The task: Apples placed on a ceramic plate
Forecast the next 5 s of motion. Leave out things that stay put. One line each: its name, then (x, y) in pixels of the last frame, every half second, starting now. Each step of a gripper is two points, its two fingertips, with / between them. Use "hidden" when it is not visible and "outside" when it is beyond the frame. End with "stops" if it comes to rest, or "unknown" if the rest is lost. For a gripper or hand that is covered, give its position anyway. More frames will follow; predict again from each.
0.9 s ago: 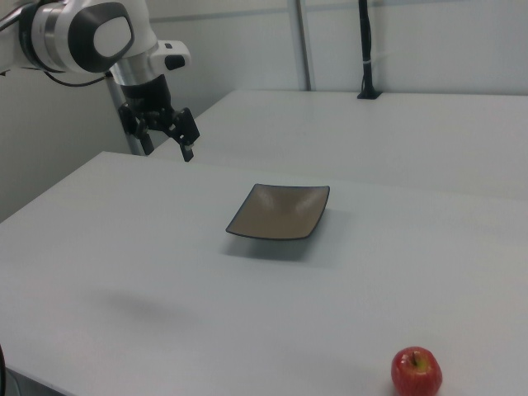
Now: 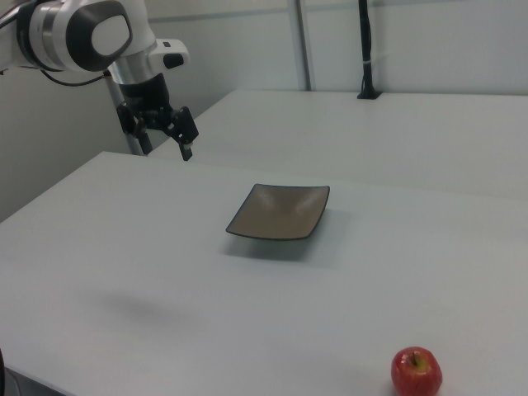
red apple: (417, 373) (417, 373) (417, 373) (417, 373) (417, 373) (417, 373) (417, 373) (417, 373) (413, 370) (409, 365) (349, 308)
gripper: (188, 159)/(151, 153) (187, 157)/(150, 152) (213, 155)/(174, 151) (267, 169)/(220, 171) (334, 205)/(280, 212) (390, 253)/(336, 262) (422, 308)/(369, 319) (431, 345)/(379, 357) (437, 367)/(388, 381) (434, 365)/(393, 377) (374, 293)/(333, 304)

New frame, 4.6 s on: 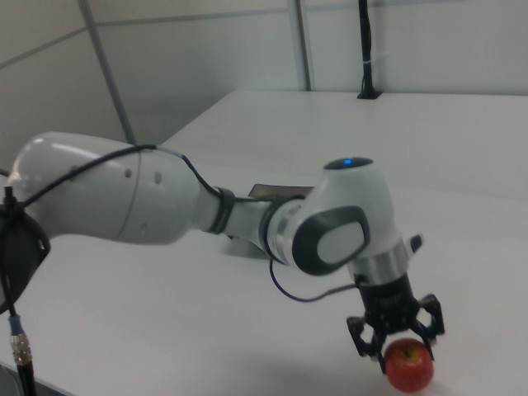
red apple: (408, 365) (340, 299) (273, 234) (250, 198) (256, 182) (266, 189) (277, 209) stops
gripper: (432, 361)/(390, 373) (364, 283)/(324, 294) (287, 227)/(248, 234) (253, 191)/(217, 194) (269, 173)/(240, 174) (286, 189)/(261, 189) (292, 209)/(267, 210) (296, 211)/(264, 213) (293, 181)/(260, 183) (262, 150)/(227, 148) (202, 142)/(165, 135)

